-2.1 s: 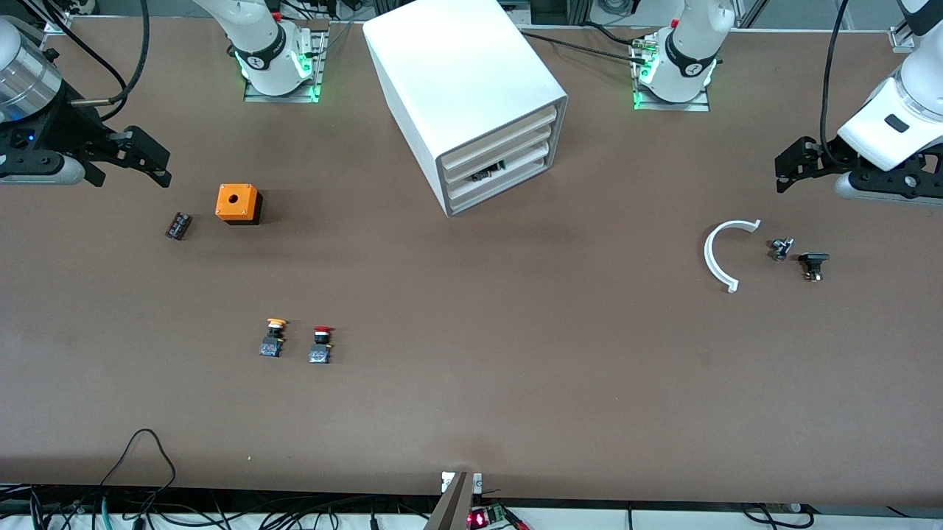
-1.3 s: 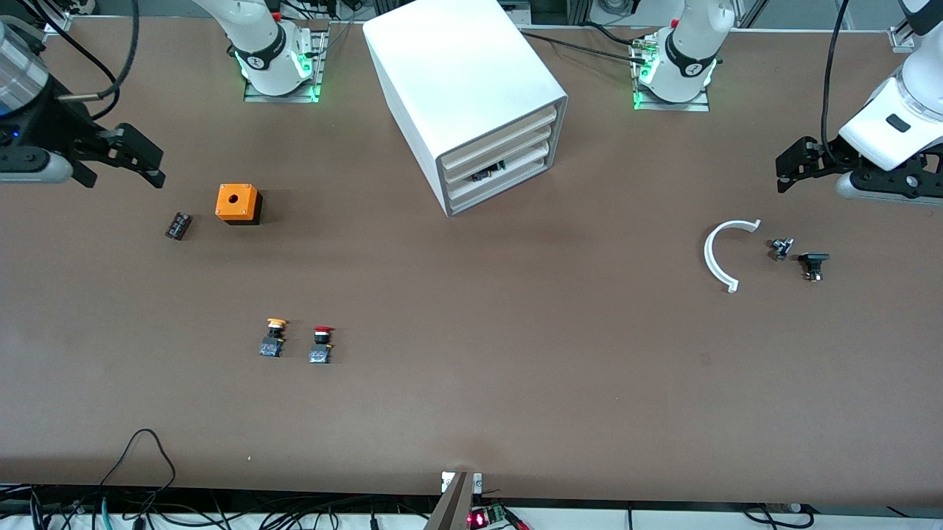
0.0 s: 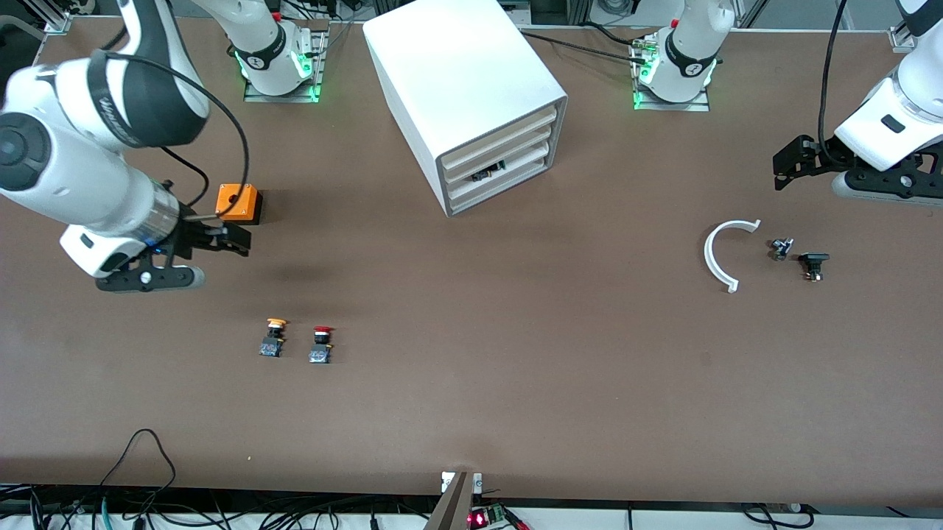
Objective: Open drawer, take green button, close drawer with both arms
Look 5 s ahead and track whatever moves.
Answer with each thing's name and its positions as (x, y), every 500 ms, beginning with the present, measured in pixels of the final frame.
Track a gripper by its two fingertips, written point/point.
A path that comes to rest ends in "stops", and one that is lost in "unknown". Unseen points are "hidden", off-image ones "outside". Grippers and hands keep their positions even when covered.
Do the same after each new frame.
white bottom drawer: (483, 153) (483, 153) (483, 153) (483, 153) (483, 153) (483, 153) (483, 153) (483, 153) (489, 161) (499, 176) (509, 191)
green push button: (488, 172) (488, 172) (488, 172) (488, 172) (488, 172) (488, 172) (488, 172) (488, 172) (493, 183) (503, 202) (513, 220)
robot's left gripper: (778, 185)/(840, 191) (778, 185)/(840, 191) (777, 182)/(839, 188) (721, 173)/(772, 184) (644, 178)/(670, 202) (571, 167)/(585, 192) (540, 169)/(547, 186) (527, 162)/(530, 178) (518, 159)/(519, 171) (517, 163)/(518, 167) (541, 208)/(541, 212)
robot's right gripper: (193, 255)/(245, 253) (227, 271)/(276, 269) (261, 273)/(310, 274) (301, 277)/(350, 283) (331, 281)/(378, 291) (366, 272)/(408, 292) (389, 281)/(423, 308) (404, 287)/(430, 319) (408, 291)/(431, 324) (410, 291)/(433, 325) (420, 285)/(443, 319)

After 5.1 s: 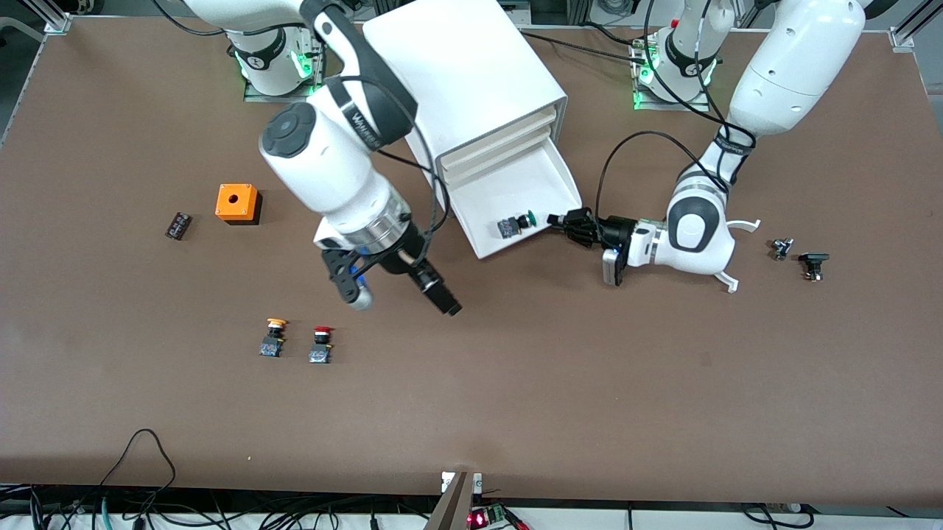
green push button: (516, 225) (519, 228) (519, 228) (519, 228) (519, 228) (514, 232) (506, 238) (492, 246) (443, 275) (394, 304) (354, 333)
robot's left gripper: (547, 219)/(547, 222) (553, 230)/(556, 238) (611, 234)/(633, 247) (688, 241)/(722, 252) (711, 235)/(749, 244) (725, 236)/(766, 242) (724, 235)/(766, 241) (686, 236)/(730, 232) (607, 255)/(646, 242) (565, 265)/(602, 251) (533, 252)/(568, 238)
robot's right gripper: (430, 278)/(455, 311) (470, 236)/(498, 267) (480, 222)/(506, 253) (493, 218)/(517, 249) (499, 215)/(523, 245) (504, 222)/(518, 240) (504, 231)/(515, 243) (475, 251)/(490, 263) (413, 292)/(431, 298) (358, 319)/(376, 321) (341, 347)/(359, 346)

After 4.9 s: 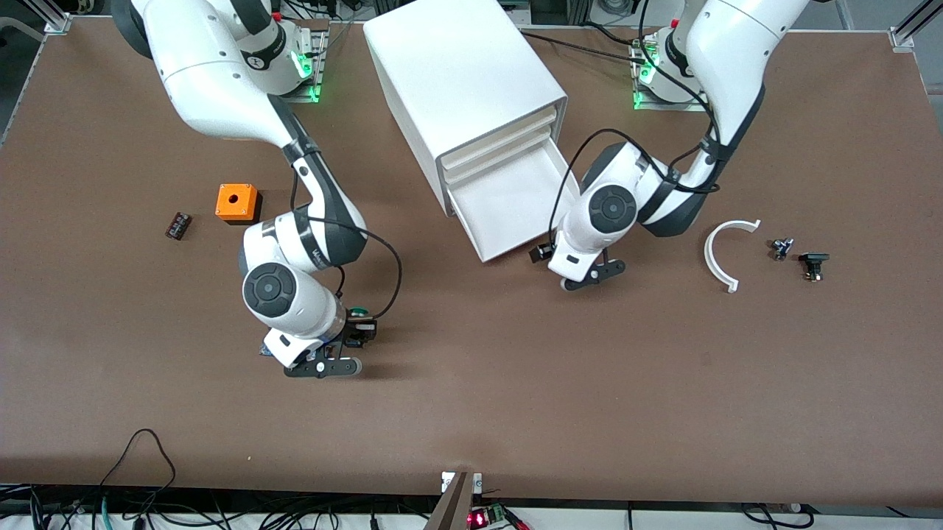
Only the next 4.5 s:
white bottom drawer: (514, 197) (507, 186) (495, 167) (488, 157) stops
green push button: (358, 325) (358, 341) (363, 346) stops
robot's left gripper: (541, 256)/(576, 243) (523, 234)/(557, 220) (510, 210)/(545, 199) (499, 190)/(534, 181) (493, 184)/(529, 175) (495, 187)/(530, 177) (554, 223)/(595, 215) (642, 244)/(691, 248) (700, 227)/(752, 244) (767, 207)/(827, 214)
robot's right gripper: (345, 339)/(363, 338) (344, 358)/(362, 356) (353, 359)/(370, 357) (341, 365)/(377, 360) (323, 378)/(367, 371) (286, 367)/(334, 361) (216, 320)/(266, 315) (161, 261)/(216, 257) (139, 220)/(196, 216) (122, 192)/(179, 191)

